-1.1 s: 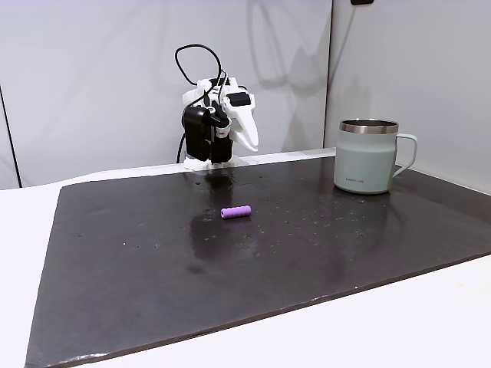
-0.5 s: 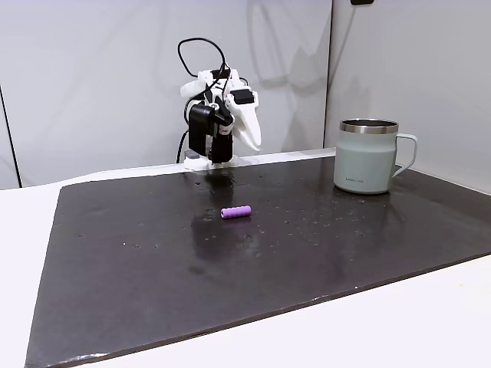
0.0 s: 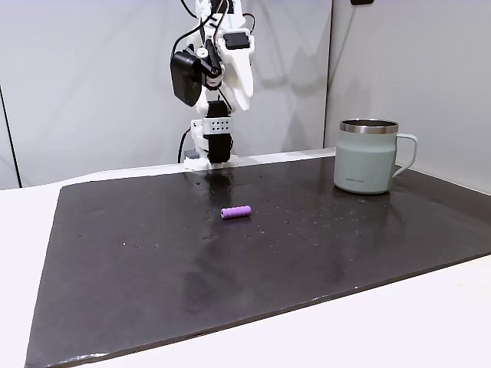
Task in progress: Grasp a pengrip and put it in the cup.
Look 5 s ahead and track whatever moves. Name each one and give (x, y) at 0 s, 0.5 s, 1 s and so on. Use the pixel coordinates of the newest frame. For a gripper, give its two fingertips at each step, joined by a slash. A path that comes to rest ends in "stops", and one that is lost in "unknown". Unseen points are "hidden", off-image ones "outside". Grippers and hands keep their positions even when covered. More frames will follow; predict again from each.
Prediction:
purple pen grip: (236, 212) (236, 212) (236, 212) (236, 212) (226, 207) (220, 193) (220, 136) (234, 92) (271, 84) (318, 87) (364, 90)
white robot gripper: (250, 97)/(245, 110) (249, 132)/(242, 139) (240, 175)/(234, 172) (242, 211)/(232, 201) (234, 212)/(229, 204) (228, 197)/(225, 190) (228, 138)/(226, 134) (242, 93)/(239, 92) (278, 85)/(274, 84) (324, 86)/(317, 87) (370, 88)/(361, 89)

